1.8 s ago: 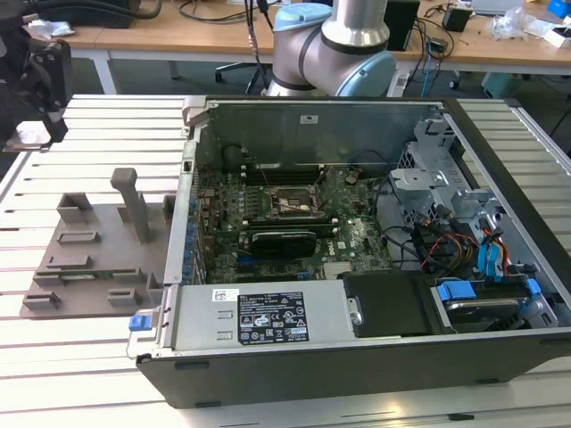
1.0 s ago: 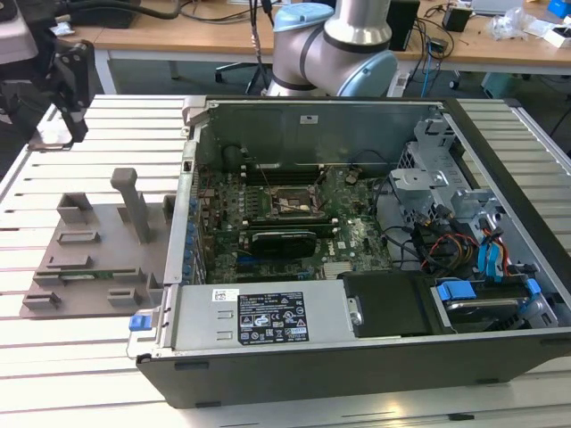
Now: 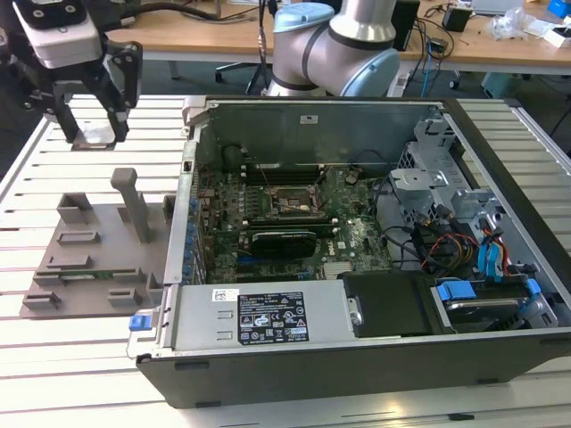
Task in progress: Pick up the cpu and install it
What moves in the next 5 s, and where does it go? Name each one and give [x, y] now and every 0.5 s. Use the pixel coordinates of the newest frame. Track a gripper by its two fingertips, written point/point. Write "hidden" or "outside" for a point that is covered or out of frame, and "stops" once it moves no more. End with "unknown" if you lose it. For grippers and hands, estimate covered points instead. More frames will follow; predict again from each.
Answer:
silver CPU chip: [95, 136] [114, 137] [132, 138] [163, 139] [194, 141] [220, 145] [242, 147] [255, 148] [268, 148] [283, 149] [296, 149]
gripper: [124, 143]/[84, 143] [139, 144]/[100, 145] [160, 145]/[121, 146] [188, 145]/[150, 146] [217, 148]/[181, 149] [241, 151]/[207, 152] [260, 152]/[226, 152] [272, 152]/[240, 153] [284, 153]/[253, 153] [299, 153]/[268, 154] [310, 153]/[280, 153]

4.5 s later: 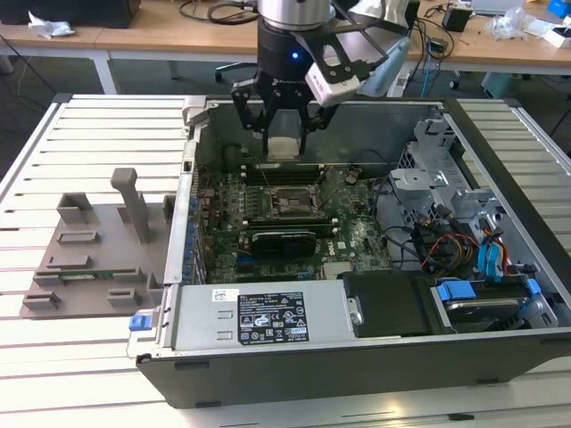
silver CPU chip: [283, 149] [296, 149] [313, 150] [313, 155] [307, 162] [302, 167] stops
gripper: [299, 153]/[268, 154] [310, 153]/[280, 153] [326, 153]/[298, 154] [326, 158]/[298, 159] [317, 165]/[290, 166] [315, 170]/[288, 170] stops

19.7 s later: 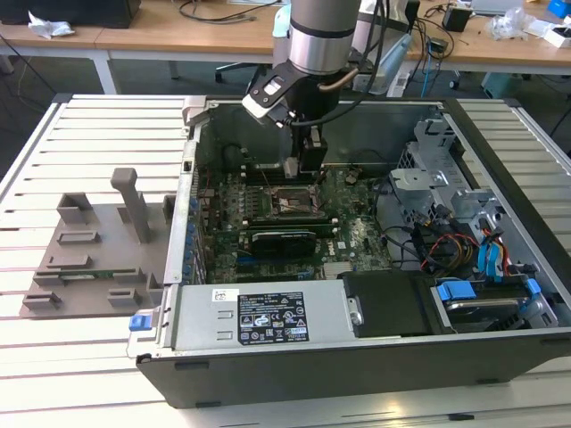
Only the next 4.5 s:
silver CPU chip: [298, 168] [297, 171] [297, 174] [296, 177] [296, 180] [296, 183] [295, 187] [294, 192] [293, 194] [292, 197]
gripper: [302, 181]/[298, 161] [302, 184]/[297, 165] [301, 187]/[297, 168] [301, 191]/[296, 172] [300, 194]/[296, 176] [300, 197]/[296, 179] [299, 202]/[295, 183] [297, 206]/[294, 187] [296, 208]/[293, 190] [295, 211]/[292, 192]

